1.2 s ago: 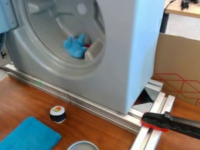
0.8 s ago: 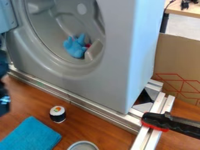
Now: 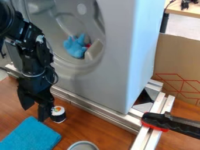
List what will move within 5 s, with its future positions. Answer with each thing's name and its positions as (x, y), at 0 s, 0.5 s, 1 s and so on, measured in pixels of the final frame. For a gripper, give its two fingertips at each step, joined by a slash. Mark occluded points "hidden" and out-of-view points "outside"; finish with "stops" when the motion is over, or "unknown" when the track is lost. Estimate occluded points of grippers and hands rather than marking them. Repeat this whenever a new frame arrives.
toy sushi roll: (58, 114) (58, 114) (58, 114) (58, 114) (51, 101) (35, 67) (44, 47) (54, 37) (56, 36) (56, 40) (62, 43)
black robot gripper: (26, 110)/(41, 122) (34, 109)/(48, 120) (41, 114)/(54, 125) (43, 117)/(56, 127) (43, 106)/(52, 113) (28, 74)/(37, 79) (39, 54)/(48, 57) (48, 43)/(58, 46) (51, 42)/(60, 44) (48, 47)/(60, 48) (39, 47)/(56, 49)

